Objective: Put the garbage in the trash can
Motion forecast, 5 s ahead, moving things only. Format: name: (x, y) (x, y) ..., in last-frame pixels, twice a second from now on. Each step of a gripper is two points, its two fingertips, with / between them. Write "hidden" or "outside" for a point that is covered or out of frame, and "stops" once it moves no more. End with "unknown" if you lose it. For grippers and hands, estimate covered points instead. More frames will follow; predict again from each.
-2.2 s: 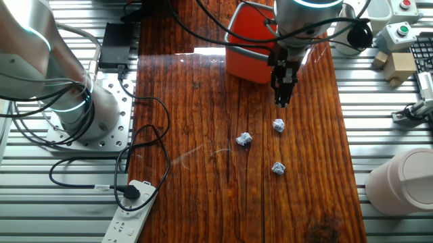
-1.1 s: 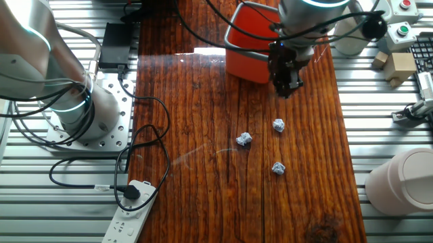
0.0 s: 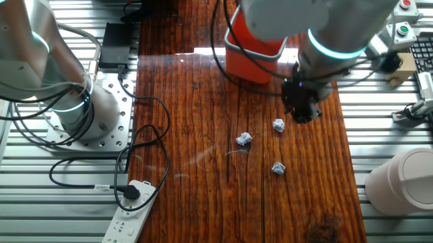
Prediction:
crumpled paper ball: (279, 125) (279, 125) (279, 125) (279, 125) (279, 125) (279, 125) (279, 125) (279, 125) (280, 122) (285, 102) (283, 69)
black robot gripper: (286, 110)/(298, 122) (282, 111)/(298, 128) (280, 111)/(298, 132) (280, 111)/(299, 132) (280, 111)/(299, 132) (278, 111)/(298, 132) (275, 112)/(294, 133) (276, 117)/(289, 131) (279, 119)/(285, 125) (284, 99)/(291, 105) (283, 65)/(289, 71)

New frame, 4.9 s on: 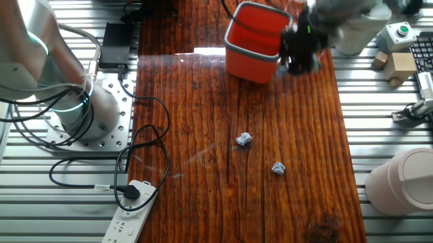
crumpled paper ball: (283, 69) (273, 43) hidden hidden hidden hidden hidden hidden hidden hidden hidden
black robot gripper: (283, 65)/(289, 71) (273, 39)/(278, 45) (266, 25)/(272, 35) (263, 24)/(272, 40) (260, 25)/(273, 46) (269, 57)/(288, 78) (268, 90)/(289, 112) (258, 109)/(277, 132) (246, 122)/(265, 143) (240, 126)/(260, 145) (240, 130)/(254, 143)

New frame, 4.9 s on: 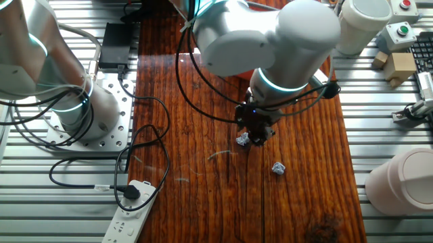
crumpled paper ball: (244, 139) (244, 139) (250, 125) (258, 103) (269, 55) (272, 39) (273, 38) hidden hidden hidden hidden
black robot gripper: (239, 130)/(254, 144) (243, 132)/(252, 141) (252, 121)/(258, 127) (261, 99)/(267, 105) (273, 49)/(277, 55) (277, 36)/(281, 42) (278, 36)/(282, 42) (274, 25)/(286, 49) (279, 47)/(298, 70) (277, 75)/(297, 96) (276, 103)/(295, 123)

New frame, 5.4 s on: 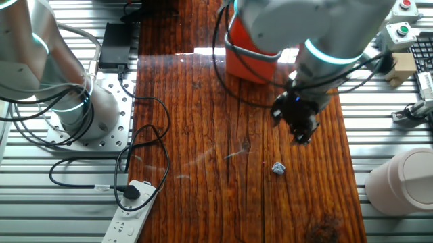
crumpled paper ball: (279, 168) (279, 168) (279, 168) (279, 168) (279, 168) (279, 168) (279, 168) (279, 168) (279, 169) (280, 169) (282, 156)
black robot gripper: (275, 125)/(294, 144) (272, 126)/(292, 146) (269, 128)/(290, 148) (268, 129)/(288, 149) (270, 132)/(288, 152) (270, 143)/(289, 163) (270, 154)/(290, 175) (271, 159)/(290, 178) (276, 165)/(284, 173) (278, 165)/(285, 173) (280, 152)/(287, 159)

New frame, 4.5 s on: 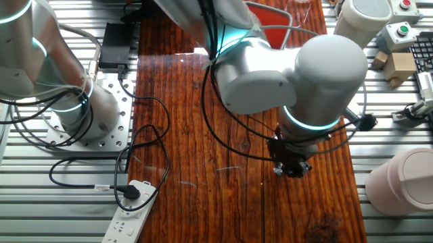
crumpled paper ball: (280, 169) (282, 156) (278, 123) (273, 86) (273, 86) (273, 87) (272, 86) (268, 70) (265, 54) (264, 39) hidden
black robot gripper: (278, 165)/(285, 173) (280, 152)/(287, 159) (279, 119)/(284, 126) (273, 83)/(278, 90) (274, 84)/(279, 90) (273, 83)/(279, 89) (272, 81)/(278, 87) (268, 66)/(274, 72) (266, 51)/(271, 58) (266, 38)/(269, 45) (266, 40)/(270, 49)

